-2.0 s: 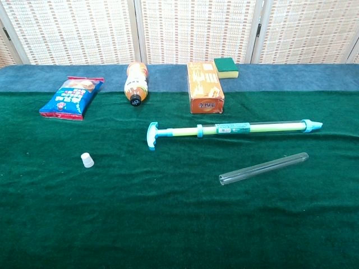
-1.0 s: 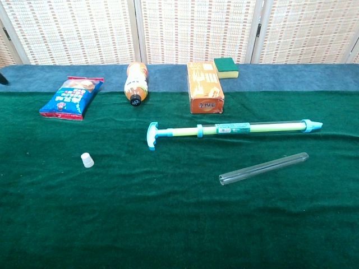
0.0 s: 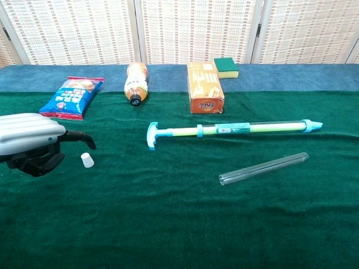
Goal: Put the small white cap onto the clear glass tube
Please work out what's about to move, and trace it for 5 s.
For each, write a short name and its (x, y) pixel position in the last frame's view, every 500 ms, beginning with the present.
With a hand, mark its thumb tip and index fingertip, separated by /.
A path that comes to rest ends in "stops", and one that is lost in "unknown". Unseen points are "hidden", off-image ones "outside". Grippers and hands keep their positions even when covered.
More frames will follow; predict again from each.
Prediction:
small white cap: (87, 160) (84, 160) (79, 161) (76, 161) (69, 160) (65, 159) stops
left robot hand: (63, 155)/(94, 149) (57, 163)/(87, 155) (61, 163)/(92, 156) (58, 166)/(87, 159) (43, 164)/(72, 157) (36, 157)/(66, 151) (43, 157)/(69, 146) (56, 163)/(72, 147) (60, 163)/(72, 152) (60, 161)/(68, 154) (62, 161)/(69, 154)

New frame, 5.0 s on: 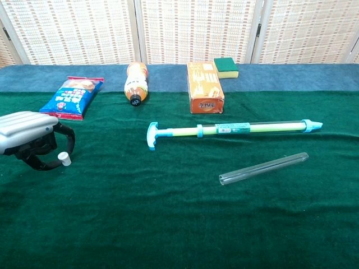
small white cap: (65, 159) (64, 155) (55, 140) (48, 146) (47, 148) (47, 149) (46, 145) (44, 122) (49, 65) (70, 49) (85, 58)
clear glass tube: (264, 169) (264, 169) (264, 169) (264, 169) (264, 169) (265, 169) (263, 167) (251, 157) (203, 126) (156, 111) (144, 110)
left robot hand: (62, 161)/(69, 154) (61, 157)/(67, 150) (51, 142)/(57, 134) (45, 148)/(51, 140) (44, 150)/(50, 142) (43, 151)/(49, 143) (43, 147)/(48, 139) (39, 125)/(46, 116) (40, 69)/(48, 57) (61, 53)/(70, 39) (77, 62)/(85, 49)
right robot hand: outside outside outside (315, 154)/(294, 144) (280, 169)/(266, 157) (268, 174)/(256, 164) (263, 174)/(253, 165) (249, 165)/(241, 155) (206, 134)/(199, 123) (157, 120)/(153, 110) (144, 118)/(141, 109)

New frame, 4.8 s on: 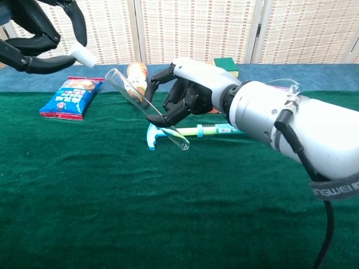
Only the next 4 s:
small white cap: (83, 55) (88, 62) (86, 64) (87, 67) (87, 70) (90, 75) (131, 101) (178, 141) (192, 167)
clear glass tube: (148, 109) (140, 111) (136, 112) (134, 110) (131, 111) (133, 112) (176, 120) (224, 141) (238, 160)
left robot hand: (75, 59)/(83, 45) (80, 66)/(88, 53) (79, 68)/(86, 55) (79, 71)/(87, 59) (81, 74)/(89, 62) (79, 79)/(101, 35) (58, 90)/(87, 25) (35, 98)/(62, 33) (27, 102)/(54, 38)
right robot hand: (148, 118)/(144, 108) (140, 119)/(137, 110) (136, 120)/(134, 111) (134, 118)/(132, 108) (129, 117)/(128, 107) (130, 119)/(129, 109) (174, 127)/(170, 117) (220, 148)/(215, 138) (233, 162)/(225, 154)

